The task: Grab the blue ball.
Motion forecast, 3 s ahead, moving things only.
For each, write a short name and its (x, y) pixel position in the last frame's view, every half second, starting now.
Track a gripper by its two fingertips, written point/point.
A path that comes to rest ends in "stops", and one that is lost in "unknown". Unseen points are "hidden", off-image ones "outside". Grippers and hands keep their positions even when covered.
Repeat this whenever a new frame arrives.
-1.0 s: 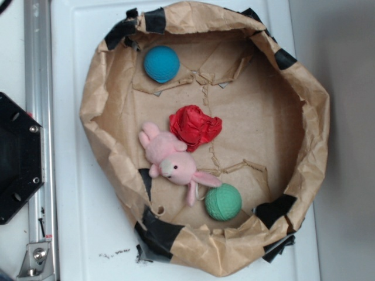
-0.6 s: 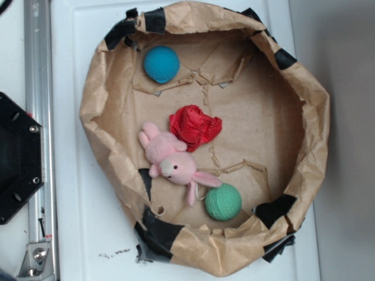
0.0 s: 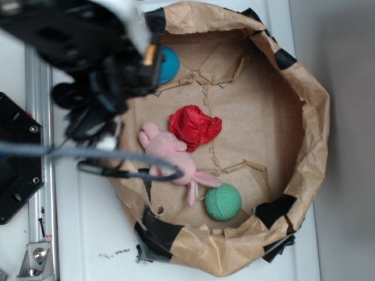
blue ball: (161, 64) hidden hidden hidden hidden hidden (176, 77)
black robot gripper: (105, 120)/(146, 79) (148, 131)/(193, 111) (146, 114)/(190, 100) (142, 88)/(184, 75) (143, 77)/(180, 64) (147, 73)/(180, 58) (159, 89)/(193, 64)

